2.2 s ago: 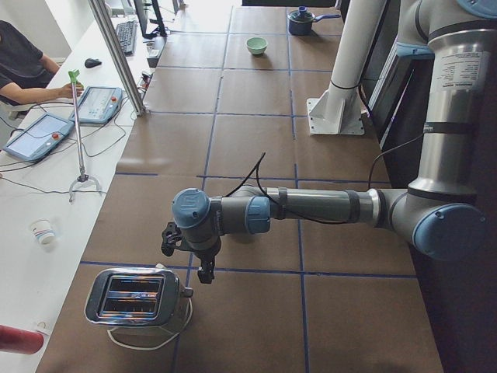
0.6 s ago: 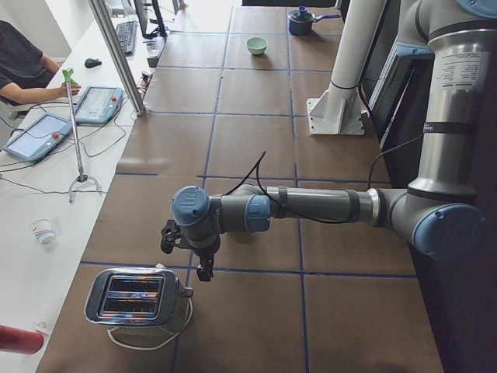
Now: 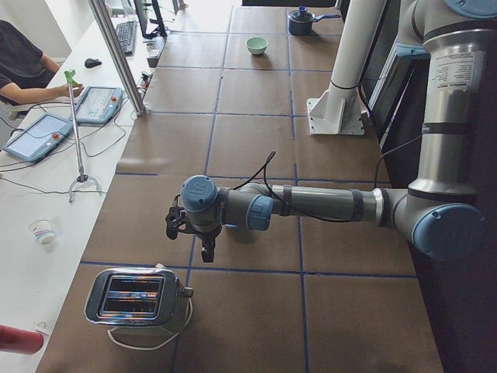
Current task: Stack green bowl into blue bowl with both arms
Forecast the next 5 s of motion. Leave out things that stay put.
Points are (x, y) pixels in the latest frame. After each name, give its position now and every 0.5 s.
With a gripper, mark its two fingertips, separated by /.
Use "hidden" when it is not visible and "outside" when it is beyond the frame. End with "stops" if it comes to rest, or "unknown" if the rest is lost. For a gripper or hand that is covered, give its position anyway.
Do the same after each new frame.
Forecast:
blue bowl: (232, 216) (232, 216) (232, 216) (229, 202) (224, 183) (220, 164) (234, 131) (247, 106) (249, 108) stops
robot's left gripper: (213, 254)/(215, 227) (229, 233)/(227, 210) (235, 234)/(233, 213) (237, 232)/(235, 220) (238, 212)/(238, 211) (227, 169)/(227, 168) (235, 127)/(235, 126) (250, 114)/(250, 113) (252, 116)/(252, 114) (247, 120)/(243, 105) (241, 120)/(237, 104)

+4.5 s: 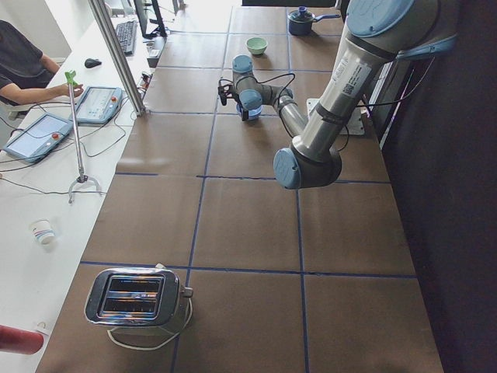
green bowl: (257, 46) (257, 46) (257, 46) (257, 46) (257, 46) (251, 44) (244, 45) (244, 67) (245, 88) (246, 97) (248, 104)
robot's left gripper: (247, 120)/(243, 105) (241, 120)/(237, 104) (240, 119)/(237, 103) (240, 120)/(237, 104) (239, 121)/(236, 104) (239, 124)/(236, 108) (233, 145)/(234, 129) (223, 171)/(227, 154) (219, 178)/(225, 161) stops
robot's right gripper: outside (243, 9)/(244, 5) (249, 29)/(251, 25) (257, 40)/(258, 35) (258, 43)/(259, 39) (257, 40)/(257, 40) (243, 42)/(243, 42) (232, 60)/(232, 60) (245, 86)/(245, 86) (252, 93)/(252, 93) (252, 94)/(253, 94)

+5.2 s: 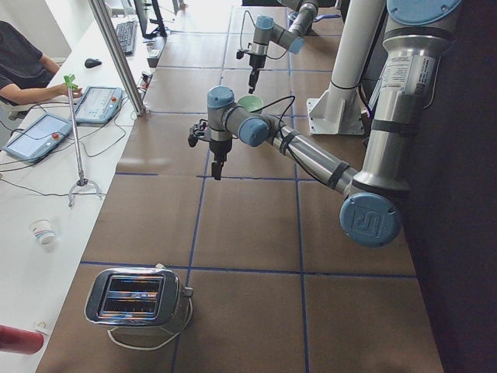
robot's left gripper: (218, 180)/(224, 162) (217, 181)/(223, 163) (208, 200)/(215, 180) (205, 257)/(212, 232) (212, 279)/(217, 252) stops
robot's right gripper: (252, 95)/(253, 93) (246, 90)/(249, 85) (234, 71)/(235, 66) (230, 44)/(229, 37) (234, 23)/(231, 17) (240, 11)/(238, 5) (247, 6)/(247, 0) (248, 2)/outside stops

